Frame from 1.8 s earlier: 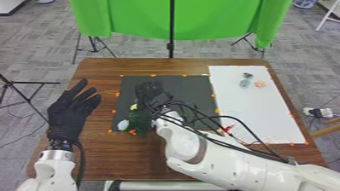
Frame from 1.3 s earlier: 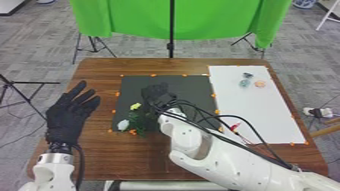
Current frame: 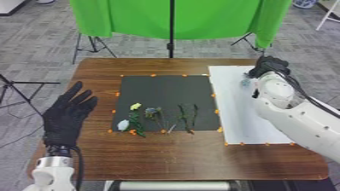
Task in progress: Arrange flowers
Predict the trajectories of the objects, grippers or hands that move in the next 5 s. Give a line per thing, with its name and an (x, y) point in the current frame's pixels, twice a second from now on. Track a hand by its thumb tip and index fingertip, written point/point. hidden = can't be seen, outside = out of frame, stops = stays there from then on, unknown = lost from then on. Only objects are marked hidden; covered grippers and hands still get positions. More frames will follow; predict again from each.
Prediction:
light blue flower head: (244, 83) hidden hidden hidden hidden hidden hidden (210, 82) (178, 99) (171, 106) (171, 110)
right hand: (254, 80)/(249, 74) (243, 86)/(236, 83) (241, 88)/(234, 85) (217, 95)/(211, 92) (202, 100)/(196, 95) (213, 94)/(210, 87) (215, 91)/(212, 84) (210, 88)/(209, 79) (180, 105)/(177, 95) (174, 111)/(171, 101) (189, 101)/(188, 91)

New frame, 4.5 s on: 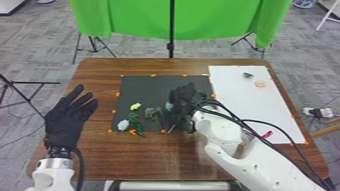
light blue flower head: (171, 106) (171, 110) (171, 113) stops
pink flower head: (260, 84) (260, 84) (260, 84) (260, 84) hidden hidden hidden (225, 79) (209, 90) (193, 102) (184, 109)
right hand: (174, 111)/(171, 101) (189, 101)/(188, 91) (203, 92)/(206, 81) (227, 85)/(227, 76) (253, 86)/(246, 81) (259, 90)/(255, 86) (257, 90)/(252, 86) (227, 83)/(223, 76) (211, 89)/(210, 80) (195, 95)/(198, 85) (197, 95)/(201, 86)

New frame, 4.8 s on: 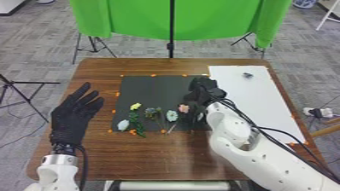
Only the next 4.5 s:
dark blue flower head: (248, 75) (248, 75) (248, 75) (244, 74) (238, 73) (232, 71) (223, 85) (213, 102) (203, 119) (204, 119)
right hand: (185, 98)/(191, 88) (215, 90)/(216, 82) (245, 83)/(241, 77) (246, 80)/(242, 75) (241, 79)/(236, 74) (235, 77)/(231, 72) (226, 90)/(222, 83) (217, 106)/(213, 98) (208, 121)/(205, 112) (226, 99)/(220, 85)

